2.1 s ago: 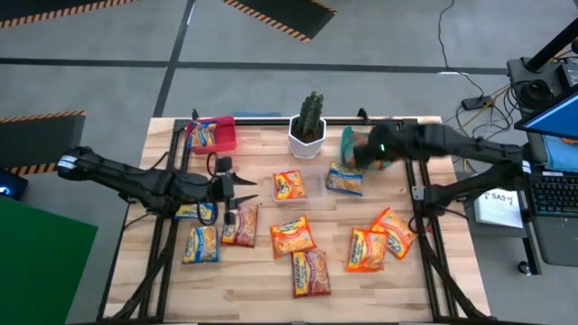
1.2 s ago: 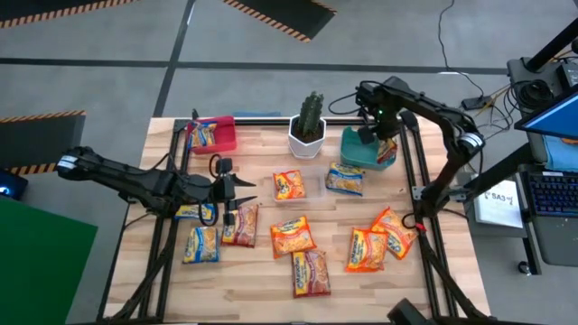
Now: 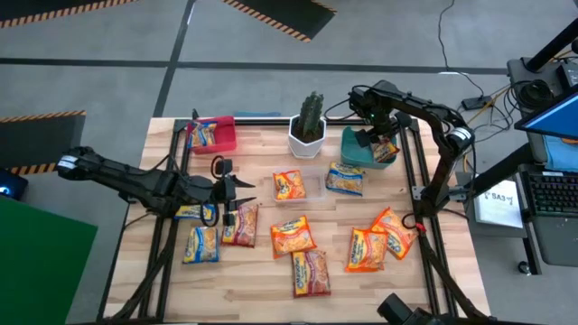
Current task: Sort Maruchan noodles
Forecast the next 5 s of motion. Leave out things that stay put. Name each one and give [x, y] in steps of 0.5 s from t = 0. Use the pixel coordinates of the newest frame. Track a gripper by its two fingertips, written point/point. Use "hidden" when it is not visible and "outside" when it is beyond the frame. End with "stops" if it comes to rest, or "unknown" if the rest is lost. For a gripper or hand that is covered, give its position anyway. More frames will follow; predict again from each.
blue noodle packet: [345, 179] [345, 179] [345, 179] [345, 179] [345, 179] [345, 179] [344, 183] [342, 186] [338, 195] [326, 217] [323, 220]
robot's left gripper: [255, 187]/[256, 196] [255, 187]/[255, 196] [257, 185]/[257, 194] [258, 184]/[258, 193] [258, 184]/[258, 193] [257, 184]/[258, 193] [258, 184]/[258, 193] [258, 184]/[258, 193] [260, 188]/[260, 198] [284, 211]/[283, 221] [304, 221]/[301, 239]
robot's right gripper: [382, 142]/[390, 139] [378, 135]/[387, 132] [350, 160]/[358, 156] [342, 218]/[348, 211] [352, 199]/[356, 191] [343, 194]/[346, 186] [344, 189]/[347, 182] [345, 190]/[345, 190] [342, 202]/[342, 202] [328, 217]/[328, 217] [323, 222]/[323, 222]

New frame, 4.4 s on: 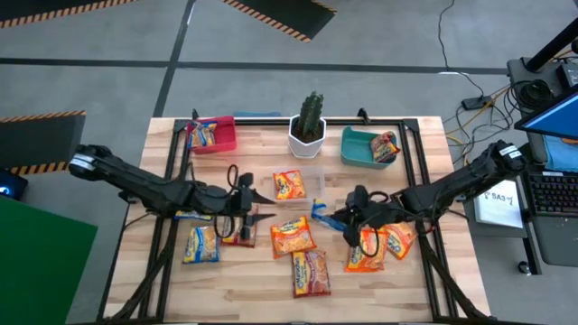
blue noodle packet: [327, 216] [324, 220] [321, 223] [318, 227] [316, 230] [285, 200] [247, 163] [208, 126] [211, 113] [223, 107] [215, 123]
robot's left gripper: [277, 205]/[277, 214] [301, 222]/[298, 240] [309, 221]/[306, 238] [317, 227]/[316, 237] [312, 229]/[312, 229] [265, 166]/[265, 166] [198, 134]/[198, 134] [197, 123]/[198, 123] [205, 110]/[205, 110] [213, 103]/[213, 103] [210, 112]/[210, 112]
robot's right gripper: [331, 216]/[331, 216] [323, 221]/[323, 221] [323, 224]/[323, 224] [322, 225]/[322, 225] [324, 221]/[324, 217] [342, 195]/[344, 185] [332, 199]/[335, 189] stops

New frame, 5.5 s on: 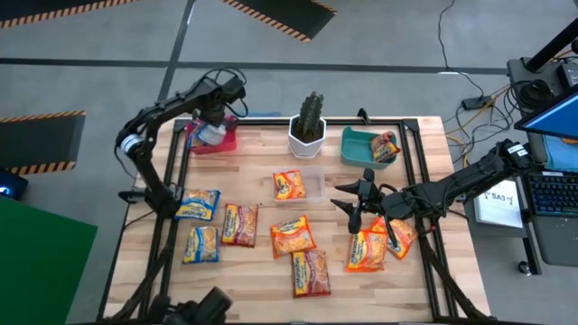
robot's left gripper: [210, 122]/[210, 122] [202, 123]/[204, 123] [199, 117]/[206, 122] [234, 135]/[240, 143] [261, 201]/[262, 211] [263, 207]/[263, 218] [264, 207]/[264, 218] [264, 207]/[264, 218] [264, 207]/[264, 218] [265, 209]/[265, 220] [270, 214]/[270, 224]
robot's right gripper: [331, 199]/[335, 188] [331, 199]/[335, 188] [331, 199]/[335, 188] [329, 210]/[333, 200] [311, 233]/[313, 223] [298, 239]/[299, 228] [298, 238]/[300, 227] [298, 238]/[300, 227] [298, 237]/[300, 227] [297, 230]/[300, 221] [315, 228]/[322, 221]

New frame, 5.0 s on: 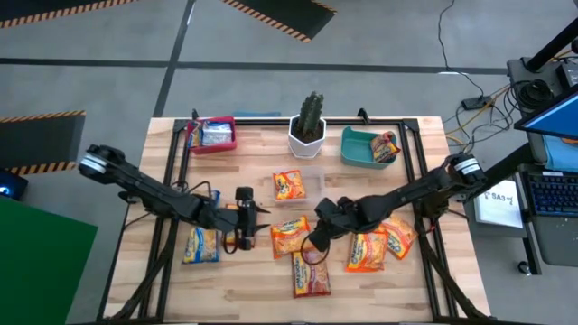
orange noodle packet: [292, 237] [292, 237] [292, 237] [292, 237] [291, 237] [289, 238] [288, 238] [288, 238] [289, 238] [300, 211] [321, 180]
robot's left gripper: [270, 214]/[270, 224] [271, 220]/[270, 230] [273, 236]/[272, 241] [276, 240]/[275, 243] [275, 239]/[275, 242] [275, 239]/[275, 242] [275, 239]/[275, 242] [274, 238]/[273, 241] [269, 231]/[268, 234] [261, 200]/[261, 203] [257, 189]/[258, 193]
robot's right gripper: [315, 228]/[322, 221] [312, 235]/[320, 228] [304, 236]/[316, 227] [303, 234]/[315, 226] [294, 237]/[303, 229] [287, 241]/[293, 233] [288, 237]/[291, 233] [290, 235]/[290, 235] [290, 234]/[290, 234] [299, 203]/[299, 203] [321, 171]/[321, 171]

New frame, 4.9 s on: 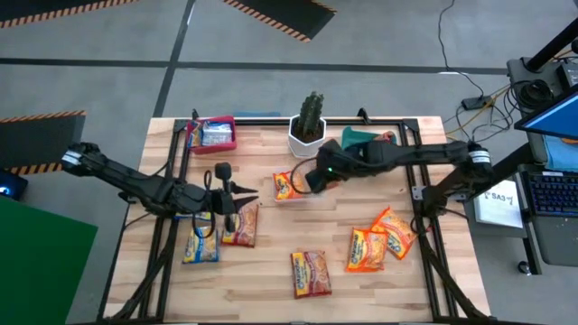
dark red noodle packet: [311, 274] [311, 274] [311, 274] [311, 274] [311, 274] [311, 274] [308, 266] [305, 256] [302, 247] stops
robot's left gripper: [258, 191]/[258, 195] [257, 189]/[257, 193] [257, 189]/[257, 193] [257, 189]/[257, 193] [257, 190]/[257, 193] [257, 192]/[258, 195] [261, 200]/[261, 203] [269, 224]/[268, 227] [280, 243]/[280, 246] [287, 250]/[286, 253] [289, 254]/[288, 257]
robot's right gripper: [320, 171]/[320, 171] [318, 174]/[318, 174] [317, 176]/[317, 176] [314, 175]/[321, 171] [321, 183]/[329, 177] [321, 238]/[324, 229] [312, 273]/[313, 270] [304, 249]/[304, 249] [315, 235]/[315, 235] [323, 232]/[323, 232] [319, 230]/[325, 227]

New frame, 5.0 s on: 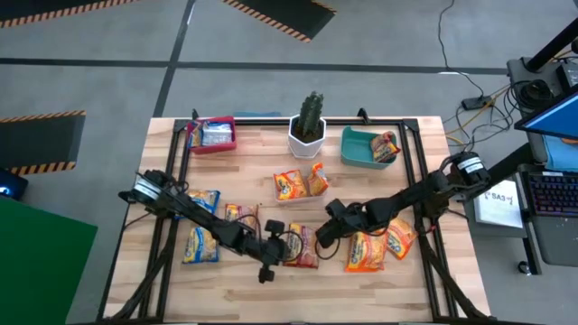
dark red noodle packet: [302, 246] [302, 246] [301, 246] [300, 246] [298, 248] [299, 243] [306, 210] [336, 164] [370, 135] [377, 137] [373, 142]
robot's left gripper: [289, 254]/[288, 257] [287, 253]/[286, 256] [287, 253]/[286, 256] [287, 253]/[286, 256] [286, 252]/[285, 255] [279, 239]/[278, 242] [265, 220]/[265, 224] [257, 192]/[257, 196] stops
robot's right gripper: [319, 230]/[325, 227] [313, 232]/[324, 223] [307, 235]/[317, 225] [296, 247]/[302, 238] [298, 243]/[299, 241] [297, 240]/[297, 239] [304, 221]/[304, 219] [351, 150]/[352, 150] [372, 132]/[374, 132] [373, 139]/[374, 139] [369, 146]/[375, 145]

